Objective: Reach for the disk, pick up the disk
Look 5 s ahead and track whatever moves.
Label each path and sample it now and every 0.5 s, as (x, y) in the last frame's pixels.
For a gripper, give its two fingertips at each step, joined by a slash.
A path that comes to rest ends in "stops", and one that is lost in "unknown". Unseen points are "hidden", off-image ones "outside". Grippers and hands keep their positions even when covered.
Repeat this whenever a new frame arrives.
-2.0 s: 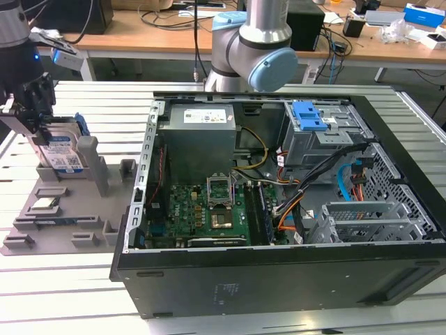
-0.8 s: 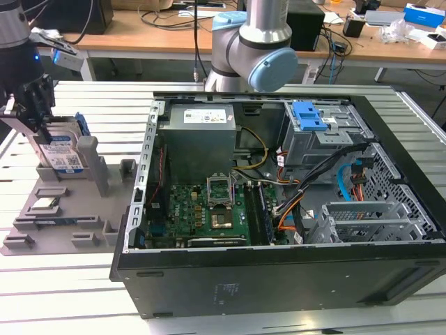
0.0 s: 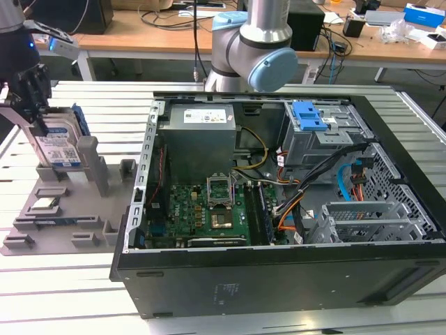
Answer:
hard disk in blue caddy: (60, 140) (57, 134) (54, 128) (51, 121) (47, 113) (44, 107) (41, 98) (36, 89) (32, 80) (28, 70) (23, 60)
black robot gripper: (40, 136)/(43, 129) (36, 129)/(39, 122) (33, 123)/(36, 116) (29, 115)/(32, 108) (25, 106)/(29, 99) (21, 99)/(25, 92) (16, 90)/(20, 84) (11, 80)/(15, 74) (8, 69)/(12, 63) (6, 58)/(8, 52) (3, 47)/(4, 42)

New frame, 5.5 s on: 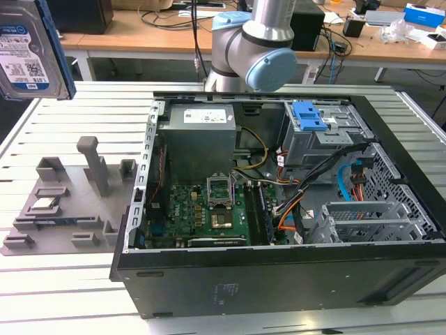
hard disk in blue caddy: (19, 50) (13, 38) (10, 30) (8, 26) (18, 27) (28, 27) (48, 28) (67, 28) (84, 29) (101, 29) (118, 30)
black robot gripper: (0, 36)/(0, 31) outside outside outside outside (4, 10)/(7, 5) (23, 11)/(27, 5) (42, 12)/(46, 6) (61, 12)/(65, 6) (80, 12)/(83, 7) (98, 13)/(100, 7)

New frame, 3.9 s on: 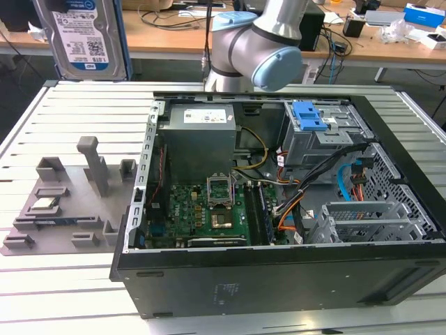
hard disk in blue caddy: (81, 29) (98, 29) (115, 29) (132, 30) (148, 30) (165, 31) (182, 31) (200, 32) (219, 32) (239, 33) (256, 33)
black robot gripper: (58, 12)/(61, 6) (76, 12)/(79, 7) (94, 13)/(97, 7) (112, 13)/(114, 8) (130, 14)/(131, 8) (147, 14)/(149, 8) (167, 15)/(168, 9) (186, 15)/(187, 9) (206, 15)/(207, 10) (228, 16)/(228, 10) (246, 17)/(246, 11)

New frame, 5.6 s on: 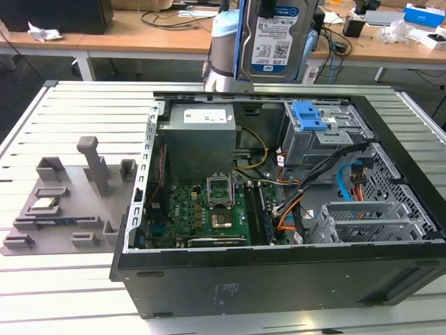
hard disk in blue caddy: (275, 33) (287, 34) (291, 34) (293, 36) (295, 38) (298, 43) (300, 47) (303, 51) (306, 56) (310, 61) (313, 67)
black robot gripper: (266, 17)/(265, 12) (279, 18)/(277, 13) (282, 18)/(281, 13) (285, 20)/(283, 14) (286, 22)/(285, 16) (289, 27)/(288, 20) (292, 31)/(290, 25) (295, 36)/(293, 29) (298, 40)/(296, 33) (301, 46)/(299, 39) (304, 52)/(302, 44)

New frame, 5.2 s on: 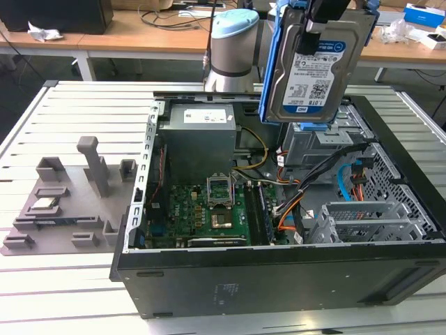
hard disk in blue caddy: (315, 69) (318, 74) (322, 80) (325, 85) (328, 90) (332, 95) (335, 101) (339, 106) (343, 112) (346, 118) (354, 122)
black robot gripper: (305, 54)/(303, 47) (309, 60)/(306, 52) (312, 65)/(309, 57) (315, 70)/(313, 62) (318, 75)/(316, 67) (322, 81)/(319, 72) (325, 86)/(322, 77) (328, 92)/(325, 83) (332, 98)/(329, 89) (336, 105)/(332, 95) (344, 110)/(341, 100)

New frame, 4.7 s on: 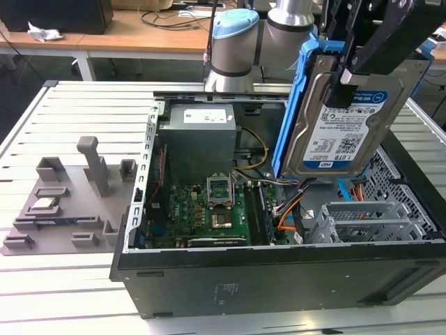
hard disk in blue caddy: (348, 120) (359, 123) (370, 126) (384, 129) (401, 129) (415, 130) (425, 132) (430, 136) (435, 140) (440, 144) (445, 149)
black robot gripper: (337, 107)/(334, 98) (349, 111)/(345, 101) (361, 114)/(356, 104) (376, 117)/(371, 106) (397, 117)/(391, 107) (411, 118)/(405, 108) (423, 121)/(416, 110) (428, 126)/(423, 116) (434, 132)/(429, 121) (440, 138)/(435, 126) (445, 143)/(442, 132)

